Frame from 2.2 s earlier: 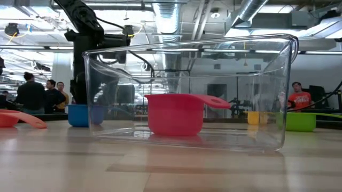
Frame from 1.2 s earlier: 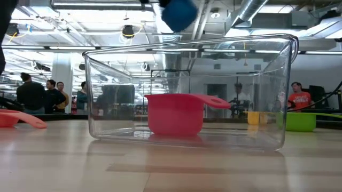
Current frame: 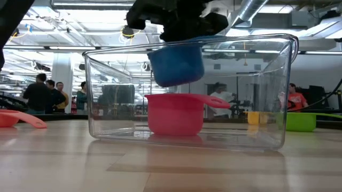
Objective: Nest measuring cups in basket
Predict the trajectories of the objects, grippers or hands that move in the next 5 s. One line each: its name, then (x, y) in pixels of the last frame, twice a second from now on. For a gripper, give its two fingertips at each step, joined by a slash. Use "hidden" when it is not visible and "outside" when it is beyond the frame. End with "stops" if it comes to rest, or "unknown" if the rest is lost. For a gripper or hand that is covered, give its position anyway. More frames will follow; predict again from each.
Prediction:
blue measuring cup: (180, 61) (175, 68) (178, 91) (181, 109) stops
robot's left gripper: (195, 68)/(195, 68) (190, 71)/(188, 71) (189, 69)/(184, 69) (180, 30)/(176, 30) (126, 28)/(122, 26) (123, 44)/(120, 44) (129, 42)/(126, 42) (129, 42)/(127, 42) (131, 41)/(129, 41) (133, 39)/(131, 39) (138, 36)/(136, 36)
robot's right gripper: outside outside outside outside outside (216, 39)/(217, 39) (228, 79)/(229, 78) (239, 98)/(241, 97) (239, 98)/(242, 97) (254, 112)/(261, 108) (250, 113)/(256, 109)

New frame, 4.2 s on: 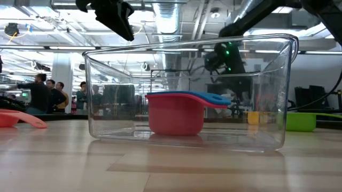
yellow measuring cup: (258, 117) (255, 117) (251, 117) (248, 117) (248, 117) (249, 117) (240, 113) (214, 65) (197, 45) (184, 35) (171, 25)
robot's left gripper: (132, 40)/(129, 40) (135, 38)/(132, 38) (138, 36)/(136, 35) (138, 36)/(136, 35) (138, 36)/(135, 35) (137, 35)/(135, 34) (137, 35)/(135, 34) (130, 42)/(128, 43) (68, 29)/(66, 27) (63, 15)/(62, 13) (62, 23)/(61, 22)
robot's right gripper: (243, 103)/(249, 100) (255, 113)/(260, 109) (249, 113)/(254, 109) (230, 106)/(236, 103) (231, 109)/(237, 106) (239, 119)/(245, 116) (232, 118)/(232, 118) (200, 66)/(200, 66) outside outside (140, 6)/(140, 6)

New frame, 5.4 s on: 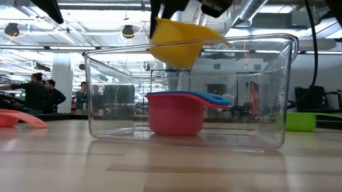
yellow measuring cup: (181, 43) (182, 55) (185, 67) (183, 81) (181, 94) (180, 100) stops
robot's left gripper: (61, 24)/(60, 23) (61, 24)/(60, 23) (61, 23)/(60, 23) (61, 23)/(60, 23) (61, 23)/(60, 23) (57, 24)/(55, 23) (76, 13)/(75, 12) (131, 25)/(132, 23) (130, 37)/(130, 36) (129, 40)/(129, 39) (129, 40)/(130, 39)
robot's right gripper: (150, 38)/(150, 38) (151, 52)/(151, 52) (154, 62)/(156, 62) (150, 60)/(159, 63) (155, 62)/(168, 65) (131, 15)/(143, 23) outside outside (276, 51)/(280, 51) (290, 88)/(297, 86) (284, 111)/(295, 109)

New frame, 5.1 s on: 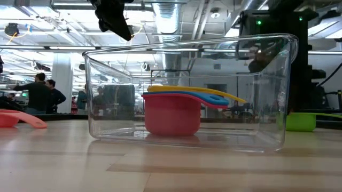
blue measuring cup: (178, 109) (178, 109) (178, 109) (178, 109) (178, 109) (178, 109) (177, 109) (175, 109) (174, 108) (170, 108) (173, 108)
pink measuring cup: (177, 113) (177, 113) (177, 113) (177, 113) (177, 113) (177, 113) (177, 113) (174, 113) (172, 113) (168, 113) (172, 113)
yellow measuring cup: (180, 100) (180, 100) (180, 100) (180, 100) (180, 100) (180, 100) (179, 100) (176, 100) (174, 100) (169, 100) (173, 99)
green measuring cup: (302, 121) (303, 121) (261, 84) (213, 42) (183, 17) (191, 35) (190, 55) (188, 67) (185, 79) (175, 76) (178, 72)
robot's left gripper: (129, 40)/(130, 39) (129, 40)/(129, 39) (128, 41)/(128, 39) (83, 48)/(82, 48) (70, 19)/(69, 17) (75, 23)/(74, 22) (81, 30)/(80, 28) stops
robot's right gripper: (284, 116)/(295, 114) (286, 135)/(300, 132) (261, 122)/(262, 122) (191, 20)/(192, 21) (149, 14)/(150, 15) (166, 47)/(168, 47) (153, 63)/(155, 64) (145, 84)/(152, 86) (147, 81)/(153, 83) (146, 68)/(151, 71) (156, 65)/(161, 69)

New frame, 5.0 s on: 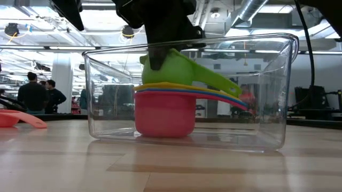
blue measuring cup: (173, 108) (176, 108) (177, 108) (177, 109) (177, 109) (175, 108) (174, 108) (174, 108) (167, 108) (154, 108) (145, 108)
pink measuring cup: (172, 113) (174, 113) (175, 113) (176, 113) (176, 113) (174, 113) (173, 113) (173, 113) (166, 113) (153, 113) (144, 113)
yellow measuring cup: (173, 99) (175, 99) (176, 99) (176, 99) (176, 100) (175, 100) (174, 100) (174, 100) (169, 100) (157, 99) (149, 99)
green measuring cup: (178, 72) (183, 72) (181, 80) (179, 89) (177, 94) (176, 94) (175, 95) (175, 95) (171, 95) (159, 94) (150, 93)
clear plastic basket: (191, 93) (191, 93) (191, 93) (191, 93) (191, 93) (191, 93) (191, 93) (191, 93) (188, 92) (181, 90) (176, 88)
robot's right gripper: (156, 65)/(161, 69) (161, 66)/(166, 70) (162, 65)/(178, 78) (200, 73)/(210, 78) (195, 78)/(199, 78) (208, 90)/(209, 89) (207, 87)/(208, 86) (220, 97)/(221, 97) (226, 99)/(227, 98) (198, 100)/(199, 100) (227, 75)/(227, 75)

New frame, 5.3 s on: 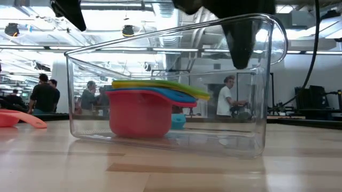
blue measuring cup: (145, 108) (145, 108) (140, 108) (105, 106) (35, 101) (34, 101) (32, 101) (29, 101) (26, 101) stops
pink measuring cup: (144, 113) (144, 113) (139, 113) (103, 112) (32, 109) (31, 109) (30, 109) (27, 109) (24, 109) stops
yellow measuring cup: (149, 99) (149, 99) (144, 98) (110, 95) (42, 89) (41, 89) (39, 89) (37, 88) (34, 87) stops
green measuring cup: (150, 93) (150, 93) (146, 93) (112, 89) (44, 82) (44, 82) (42, 81) (40, 80) (37, 79) stops
clear plastic basket: (176, 88) (176, 88) (169, 87) (128, 82) (72, 77) (71, 77) (70, 77) (69, 76) stops
robot's left gripper: (84, 31)/(84, 30) (107, 37)/(107, 37) (96, 57)/(92, 55) (40, 67)/(35, 65) outside (16, 24)/(12, 22) (90, 65)/(90, 65) (134, 81)/(134, 81) (142, 76)/(142, 76) (67, 43)/(67, 43) (23, 43)/(23, 43)
robot's right gripper: (240, 66)/(240, 66) (204, 30)/(204, 30) outside outside outside outside outside outside outside outside (158, 62)/(163, 64)

